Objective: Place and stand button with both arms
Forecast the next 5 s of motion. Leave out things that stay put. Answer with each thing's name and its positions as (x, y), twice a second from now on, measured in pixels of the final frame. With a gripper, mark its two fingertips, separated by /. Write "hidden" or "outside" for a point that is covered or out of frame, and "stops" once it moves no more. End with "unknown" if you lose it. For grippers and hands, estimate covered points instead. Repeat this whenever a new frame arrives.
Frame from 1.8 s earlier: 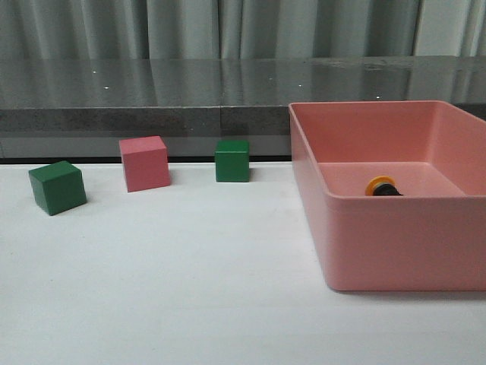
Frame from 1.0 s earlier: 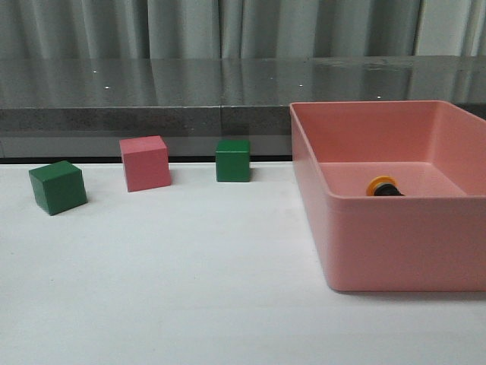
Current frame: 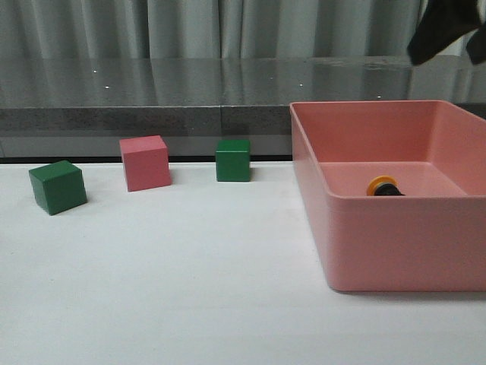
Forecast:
yellow-capped push button: (393, 199) (393, 199) (390, 177) (343, 90) (205, 124) (172, 224) (173, 229) stops
robot's right gripper: (423, 63)/(476, 62) (387, 180)/(437, 177) (396, 219)/(425, 217) (337, 71)/(363, 66) (213, 162)/(219, 142) (189, 239)/(191, 214) (186, 245)/(190, 204) (239, 30)/(240, 29) outside outside outside

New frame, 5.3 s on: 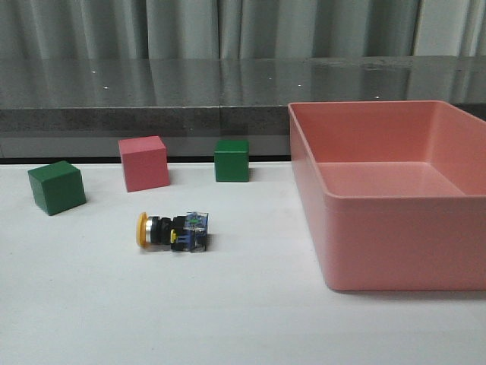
robot's left gripper: outside outside outside outside outside outside (71, 44)/(89, 45) (118, 135)/(114, 145) (125, 145)/(120, 157) (153, 176)/(146, 197) (164, 227)/(159, 249)

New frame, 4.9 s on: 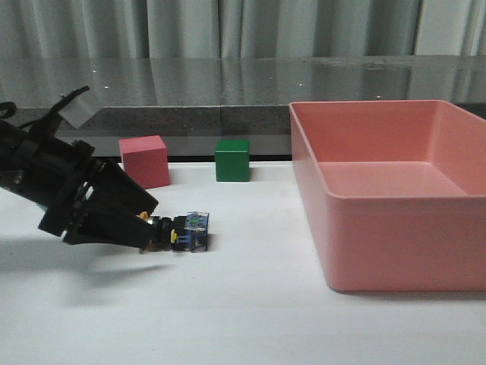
yellow-capped push button: (173, 232) (175, 233) (137, 161) (120, 176) (117, 205) (115, 210) stops
robot's left gripper: (165, 217)/(159, 239) (167, 235)/(164, 246) (118, 150)/(111, 163) (111, 143)/(97, 160) (113, 180)/(99, 198) (119, 171)/(90, 209) (28, 64)/(26, 82) outside outside outside outside

